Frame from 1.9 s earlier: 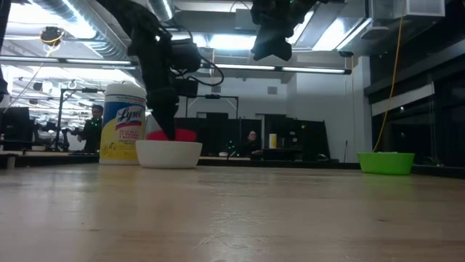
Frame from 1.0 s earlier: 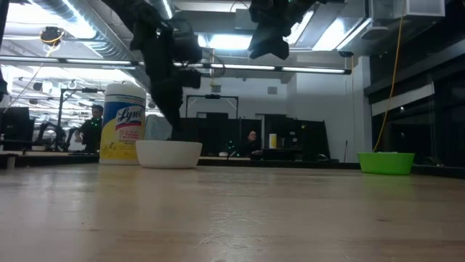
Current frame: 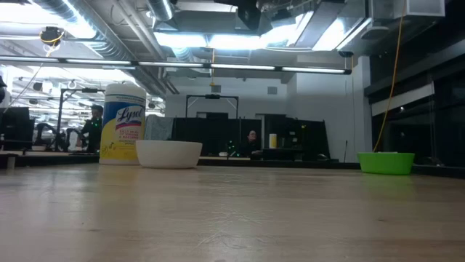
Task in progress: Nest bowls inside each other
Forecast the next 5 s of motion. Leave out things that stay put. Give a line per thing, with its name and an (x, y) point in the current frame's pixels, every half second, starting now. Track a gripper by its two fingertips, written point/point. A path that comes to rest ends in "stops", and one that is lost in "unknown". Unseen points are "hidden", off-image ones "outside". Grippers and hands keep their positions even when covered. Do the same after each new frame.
green bowl: (386, 163) (386, 163) (386, 163) (386, 163) (386, 163) (386, 163) (371, 162) (287, 100) hidden hidden hidden
robot's right gripper: outside/(216, 1) (283, 58)/(284, 68) (379, 117)/(385, 119) (368, 114)/(374, 115) (361, 129)/(368, 130) (358, 146)/(364, 146) (363, 160)/(367, 160) (274, 52)/(274, 52) outside outside outside

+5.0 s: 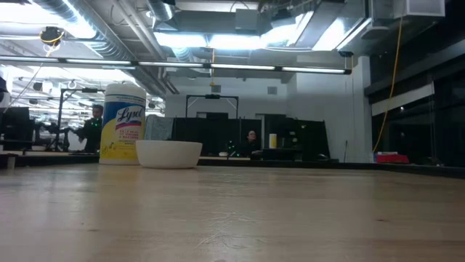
green bowl: hidden hidden hidden hidden hidden (208, 92) (185, 125) (181, 135) (182, 136) (181, 140) (180, 144)
robot's left gripper: outside outside outside outside outside (208, 80)/(208, 80) (190, 121)/(190, 121) (188, 130)/(188, 130) (189, 130)/(190, 130) (183, 132)/(184, 132) (186, 136)/(187, 135)

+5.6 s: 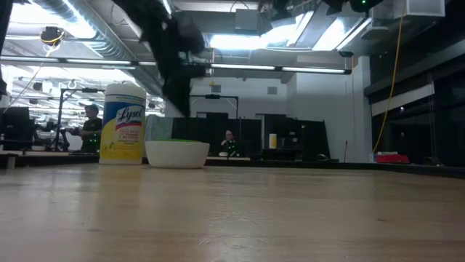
robot's left gripper: (187, 118)/(189, 117) outside outside outside outside outside outside outside outside outside outside
robot's right gripper: outside outside outside outside outside outside outside outside outside outside (334, 128)/(334, 128)

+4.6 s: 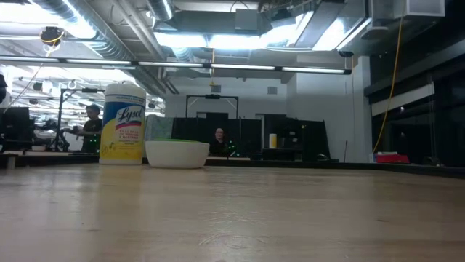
purple bowl: hidden hidden (259, 59) (259, 76) (240, 85) (226, 80) (216, 70) (209, 61) (212, 59) (213, 55) (210, 54)
robot's left gripper: outside outside outside (211, 11)/(211, 11) (221, 28)/(221, 28) (202, 38)/(202, 38) (204, 38)/(204, 38) (208, 31)/(208, 31) (209, 18)/(208, 17) (210, 20)/(205, 5) (199, 44)/(193, 32)
robot's right gripper: outside (285, 102)/(285, 102) (250, 72)/(250, 72) (290, 125)/(290, 125) (258, 105)/(258, 105) (230, 96)/(230, 96) (218, 77)/(218, 77) (218, 84)/(218, 84) (221, 83)/(221, 83) (221, 80)/(221, 80) (221, 77)/(221, 77)

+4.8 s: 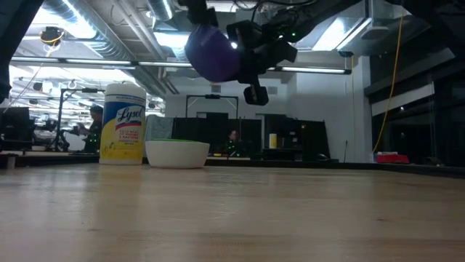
purple bowl: (213, 54) (207, 54) (202, 55) (199, 59) (196, 67) (191, 77) (187, 91) (184, 107) (180, 123) (178, 131) (179, 137)
robot's left gripper: (205, 33)/(199, 18) (193, 42)/(192, 41) (190, 42)/(190, 42) (193, 54)/(193, 54) (198, 58)/(198, 58) (187, 65)/(187, 65) (191, 95)/(191, 95) (196, 112)/(196, 112) (195, 122)/(195, 122) (189, 132)/(189, 132) (190, 139)/(190, 139)
robot's right gripper: (222, 77)/(222, 77) (219, 75)/(219, 75) (209, 40)/(210, 52) (228, 13)/(231, 21) (248, 32)/(251, 37) (266, 79)/(271, 82) (277, 66)/(281, 69) (273, 62)/(278, 66) (270, 60)/(274, 64) (269, 58)/(273, 63) (267, 56)/(271, 61)

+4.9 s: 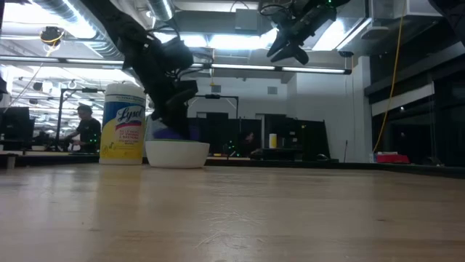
white bowl: (177, 154) (181, 154) (188, 155) stops
green bowl: (178, 150) (182, 150) (189, 151) stops
purple bowl: (177, 137) (187, 138) (195, 135) (194, 138) (193, 144) (192, 148) stops
robot's left gripper: (190, 136)/(190, 136) (201, 134)/(203, 133) (213, 104)/(216, 101) (201, 125)/(204, 123) (216, 67)/(220, 61) outside outside outside outside outside outside
robot's right gripper: (268, 56)/(271, 61) (267, 55)/(270, 60) (263, 24)/(266, 32) (263, 24)/(265, 32) outside/(264, 5) outside outside outside outside outside (379, 22)/(370, 31)

